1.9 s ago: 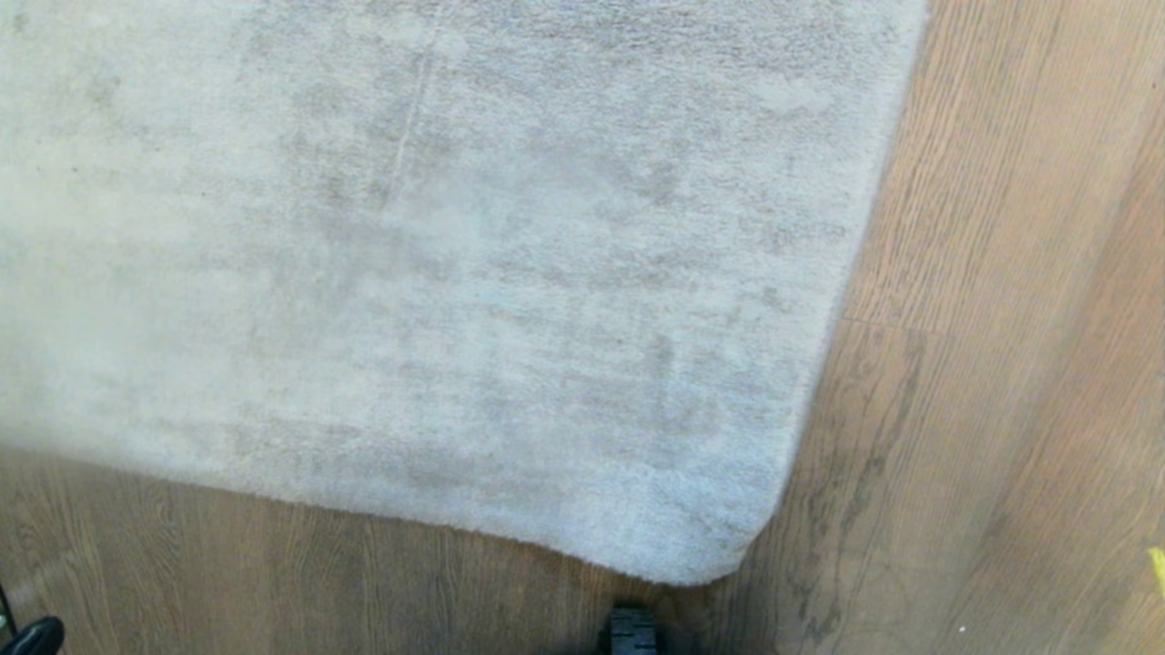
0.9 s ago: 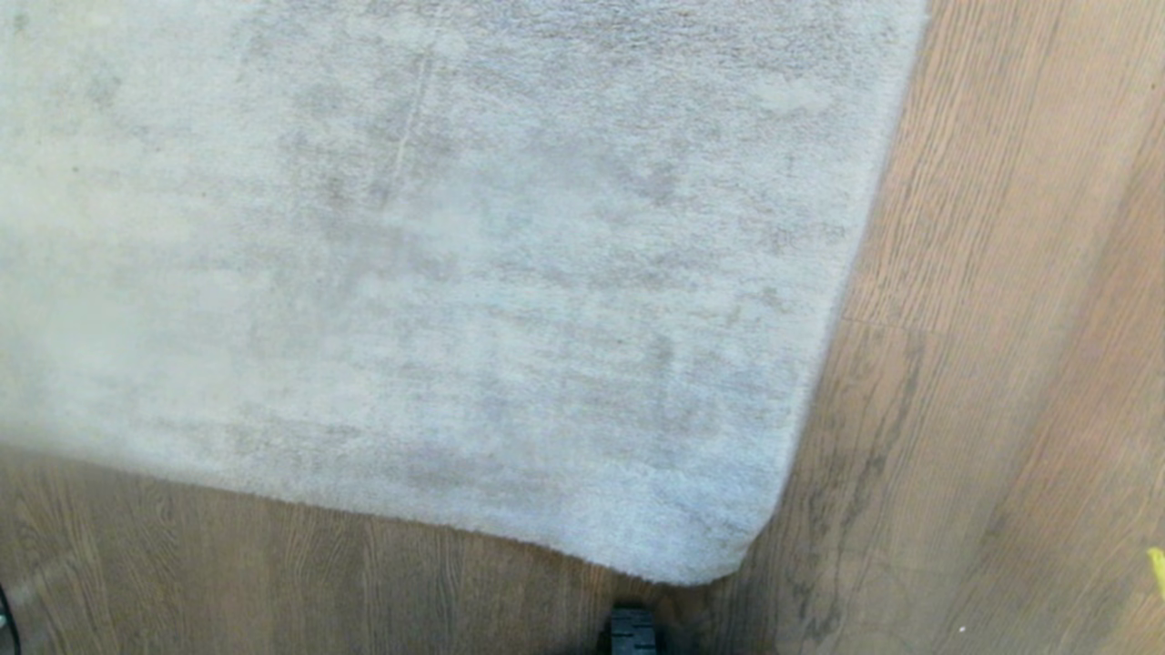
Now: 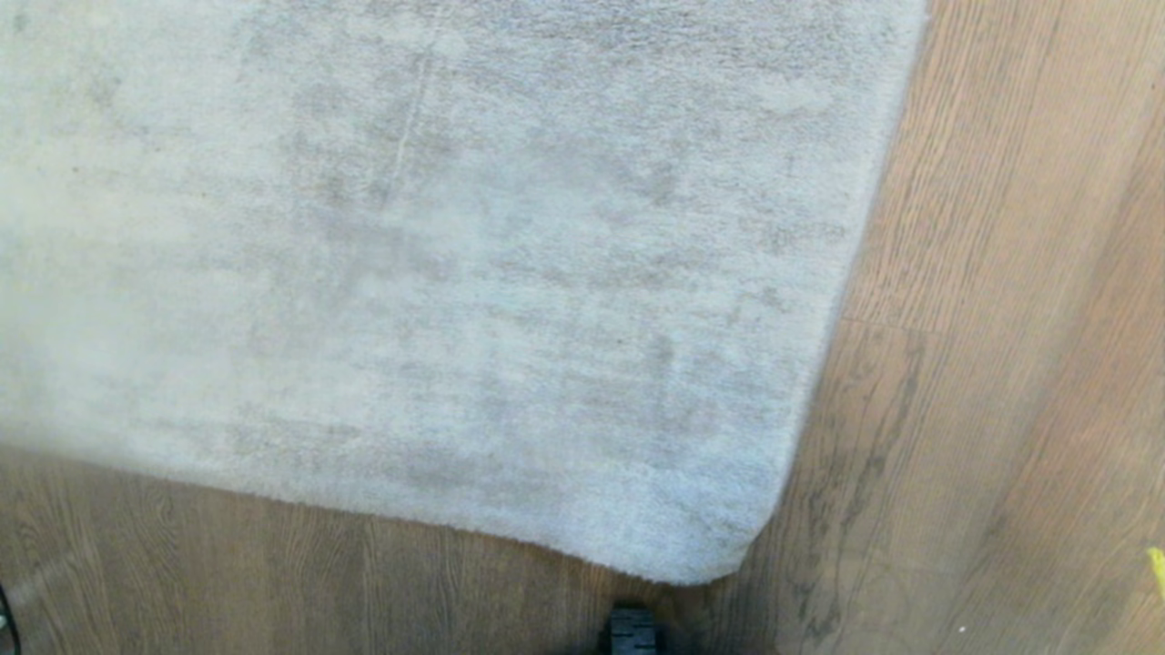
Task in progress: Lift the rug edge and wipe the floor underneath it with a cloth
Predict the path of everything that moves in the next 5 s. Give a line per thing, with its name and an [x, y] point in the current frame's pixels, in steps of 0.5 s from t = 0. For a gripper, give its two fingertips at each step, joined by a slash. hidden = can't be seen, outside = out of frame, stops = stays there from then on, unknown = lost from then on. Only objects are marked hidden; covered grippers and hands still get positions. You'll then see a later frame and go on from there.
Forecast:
light grey rug: [439, 253] [439, 253] [439, 253] [439, 253] [439, 253] [439, 253] [439, 253] [426, 253] [394, 254] [347, 256] [314, 257]

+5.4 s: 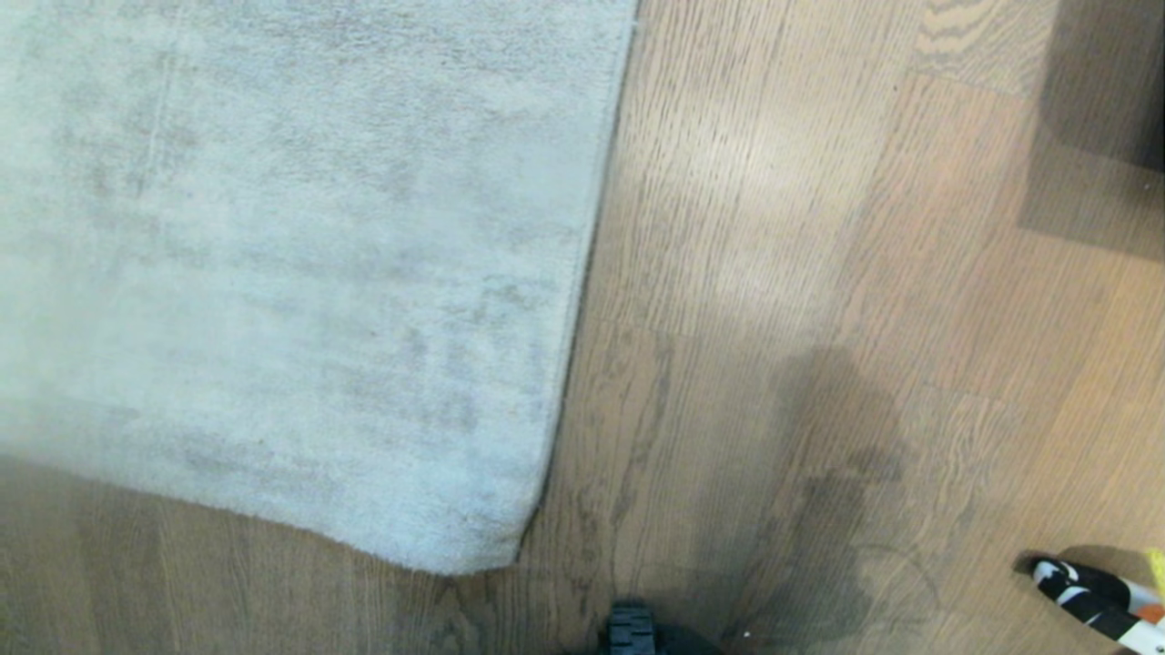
light grey rug: [306, 257] [299, 245] [294, 230] [291, 218] stops
robot's left gripper: outside outside outside outside outside outside outside [252, 602]/[254, 603] [375, 561]/[377, 561] [425, 518]/[427, 518] [411, 531]/[412, 531]

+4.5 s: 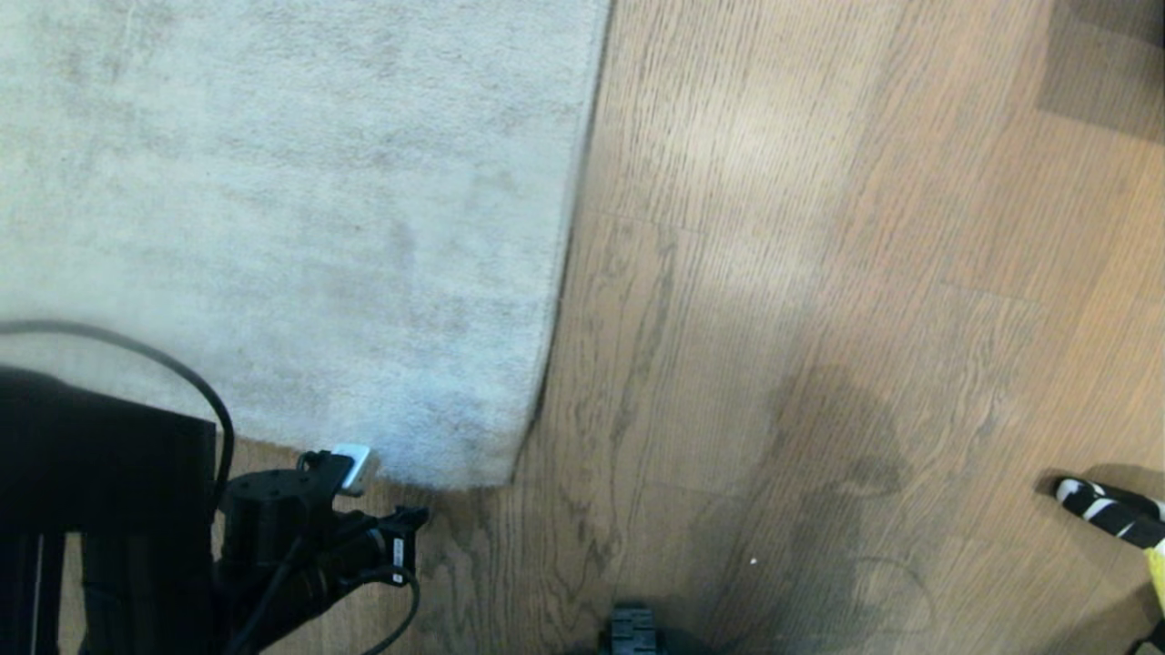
robot's left gripper: [424, 519]/[426, 519] [410, 531]/[412, 531] [386, 499]/[387, 499] [380, 459]/[381, 459] [404, 465]/[405, 465] [405, 455]/[405, 454] [410, 442]/[411, 441] [406, 459]/[406, 459] [341, 484]/[342, 484] [157, 431]/[158, 431] [154, 464]/[156, 465]

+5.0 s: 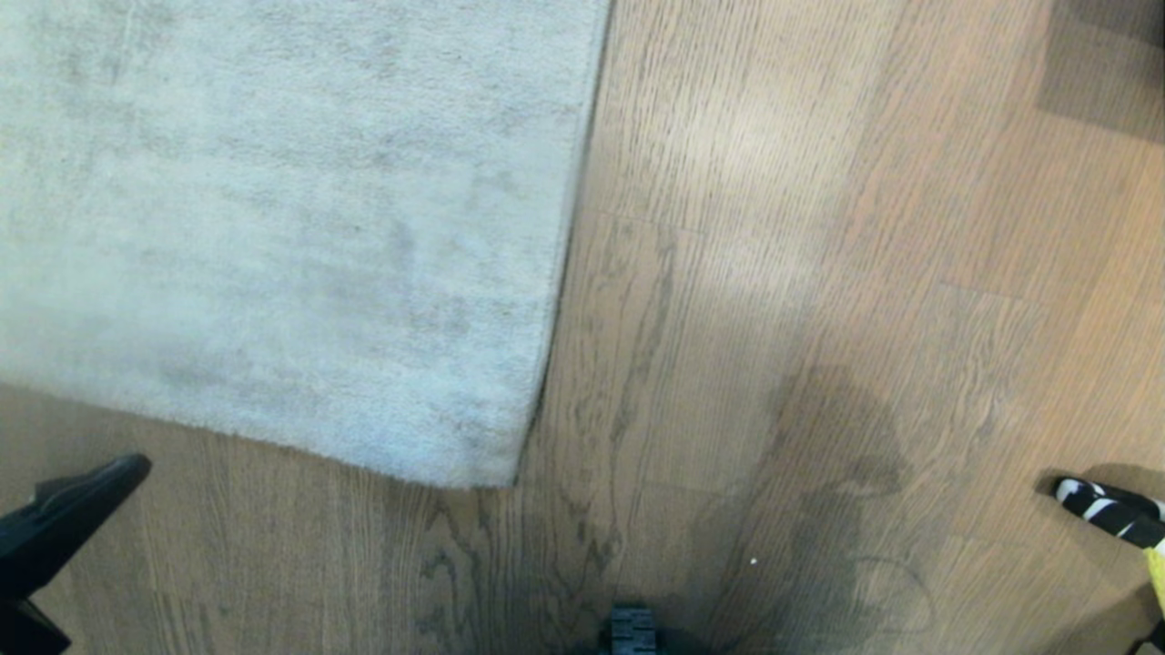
robot's left gripper: [154, 464]/[156, 465] [139, 598]/[141, 599] outside outside stops

